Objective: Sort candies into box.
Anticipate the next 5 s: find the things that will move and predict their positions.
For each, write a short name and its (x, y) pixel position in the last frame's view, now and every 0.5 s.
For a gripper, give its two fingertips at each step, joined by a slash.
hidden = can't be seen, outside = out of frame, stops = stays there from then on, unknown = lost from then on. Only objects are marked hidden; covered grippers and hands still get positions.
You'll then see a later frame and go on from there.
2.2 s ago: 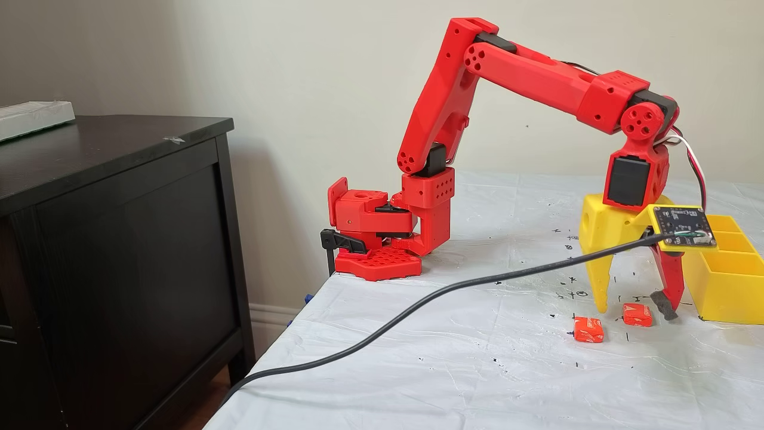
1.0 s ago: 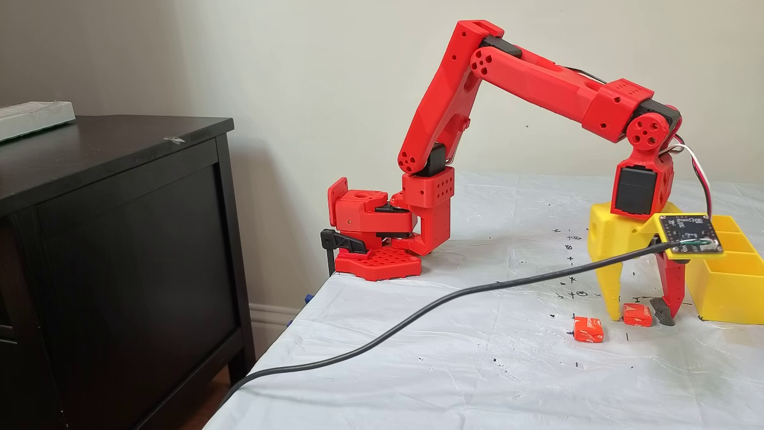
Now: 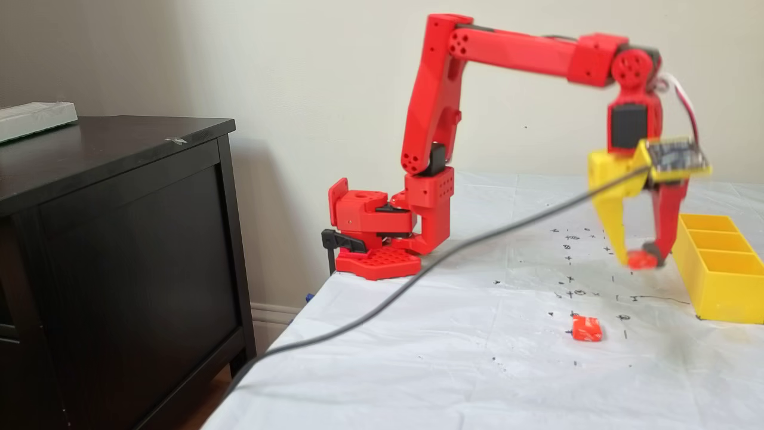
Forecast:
red wrapped candy: (642, 259) (682, 189) (701, 196) (720, 203) hidden hidden hidden hidden hidden hidden hidden
yellow and red gripper: (624, 264)/(659, 264) (667, 197)/(700, 189) (686, 204)/(719, 195) (704, 210)/(738, 202) (710, 209)/(762, 185) (710, 209)/(763, 179) (663, 222)/(698, 205) (616, 236)/(633, 231) (585, 257)/(597, 257) (566, 283)/(580, 284) (562, 299)/(599, 299)

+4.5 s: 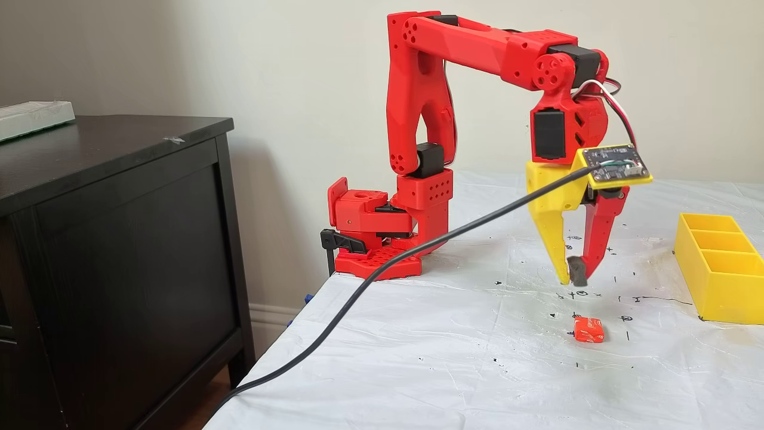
red wrapped candy: (589, 330) (589, 330) (589, 330) (589, 330) (589, 330) (588, 330) (586, 330) (581, 329) (589, 318) (648, 267) (708, 216)
yellow and red gripper: (566, 283)/(580, 284) (562, 299)/(599, 299) (558, 314)/(619, 315) (554, 326)/(627, 326) (553, 331)/(620, 332) (552, 335)/(615, 336) (554, 335)/(611, 337) (557, 335)/(603, 338) (571, 325)/(607, 327) (631, 276)/(667, 273) (691, 227)/(728, 219)

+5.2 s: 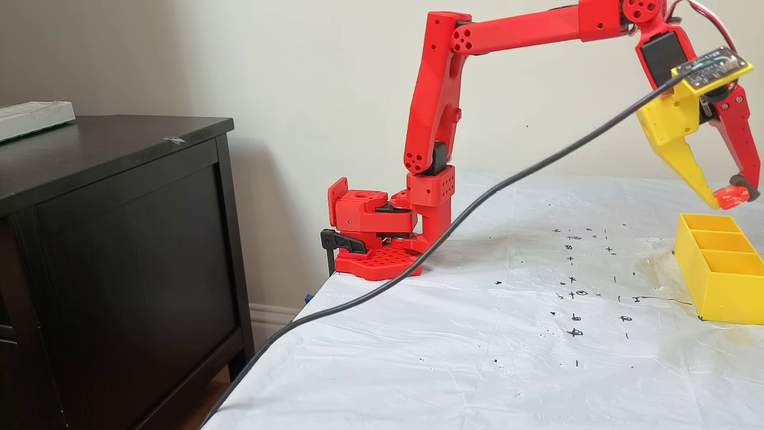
red wrapped candy: (732, 196) (732, 223) (740, 222) (748, 266) hidden hidden hidden hidden hidden hidden hidden
yellow and red gripper: (715, 208)/(752, 197) (715, 233)/(751, 226) (723, 231)/(759, 225) (723, 231)/(763, 207) (723, 231)/(763, 171) (676, 227)/(691, 215) (575, 233)/(583, 231) (536, 246)/(543, 244) (524, 254)/(530, 252) stops

